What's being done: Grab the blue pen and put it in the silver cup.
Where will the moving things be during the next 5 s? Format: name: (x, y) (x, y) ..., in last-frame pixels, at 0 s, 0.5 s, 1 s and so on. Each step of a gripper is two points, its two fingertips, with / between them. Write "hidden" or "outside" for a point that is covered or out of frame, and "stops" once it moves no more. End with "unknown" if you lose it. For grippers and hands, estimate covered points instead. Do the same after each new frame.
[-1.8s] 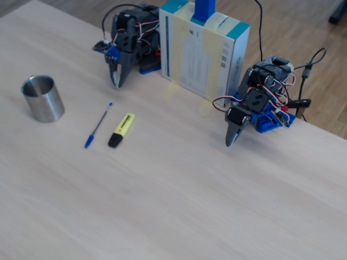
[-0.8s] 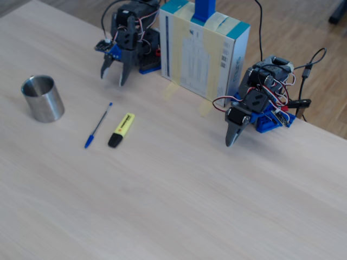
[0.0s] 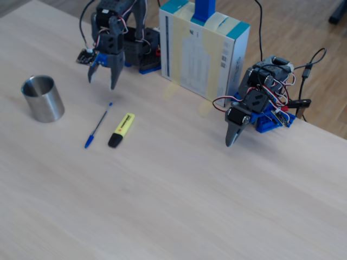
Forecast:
blue ballpoint pen: (99, 125) (99, 125) (99, 125) (99, 125) (100, 126) (100, 126) (102, 122) (100, 106) (83, 83) (53, 73) (22, 62)
gripper: (109, 94)/(99, 88) (100, 109)/(89, 103) (101, 127)/(90, 120) (102, 133)/(92, 126) (101, 135)/(90, 129) (99, 134)/(99, 134) (100, 131)/(99, 130) (99, 113)/(98, 113) (82, 85)/(81, 85) (28, 55)/(27, 54) (2, 41)/(1, 41)

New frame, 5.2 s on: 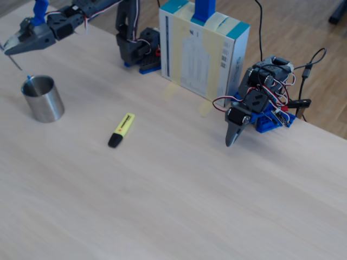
blue ballpoint pen: (10, 57) (12, 61) (19, 68) (26, 74) (34, 80) (39, 84) (34, 90) (30, 93) stops
gripper: outside outside (7, 63)/(7, 63) (13, 69)/(13, 69) (23, 77)/(23, 77) (32, 84)/(31, 83) (34, 85)/(31, 81) (38, 80)/(31, 75) (57, 73)/(46, 70) (85, 72)/(72, 69) (98, 82)/(86, 78)

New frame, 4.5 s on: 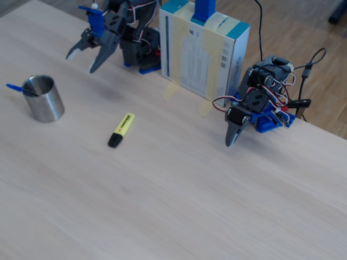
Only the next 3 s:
gripper: (85, 72)/(72, 69) (98, 82)/(86, 78) (108, 86)/(96, 82) (115, 90)/(106, 85) (116, 90)/(115, 89) stops

